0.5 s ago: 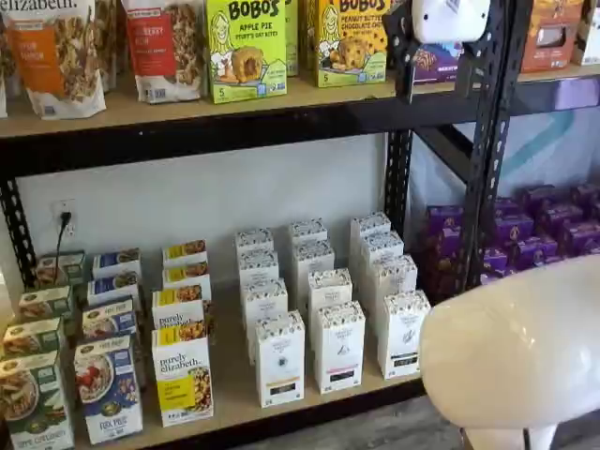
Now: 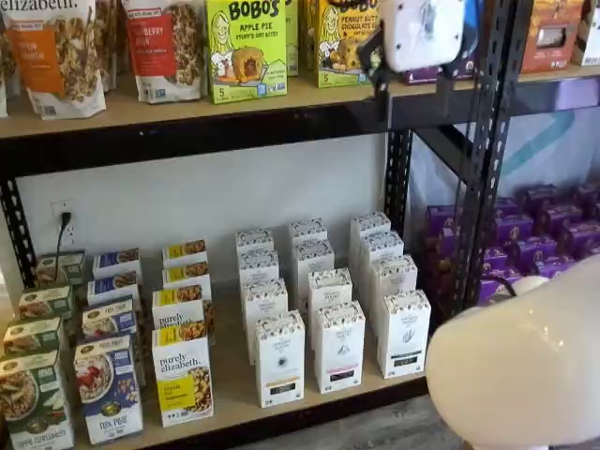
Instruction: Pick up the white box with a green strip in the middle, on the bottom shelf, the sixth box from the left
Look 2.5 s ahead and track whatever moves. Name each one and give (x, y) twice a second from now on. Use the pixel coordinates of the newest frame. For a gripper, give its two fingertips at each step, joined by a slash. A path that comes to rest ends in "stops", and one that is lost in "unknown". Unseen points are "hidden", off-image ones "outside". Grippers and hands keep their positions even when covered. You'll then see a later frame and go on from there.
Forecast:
robot gripper: (384, 122)/(444, 116) (339, 202)/(397, 192) (335, 248)/(387, 238) (343, 303)/(389, 292) (356, 330)/(397, 319) (366, 331)/(404, 320)

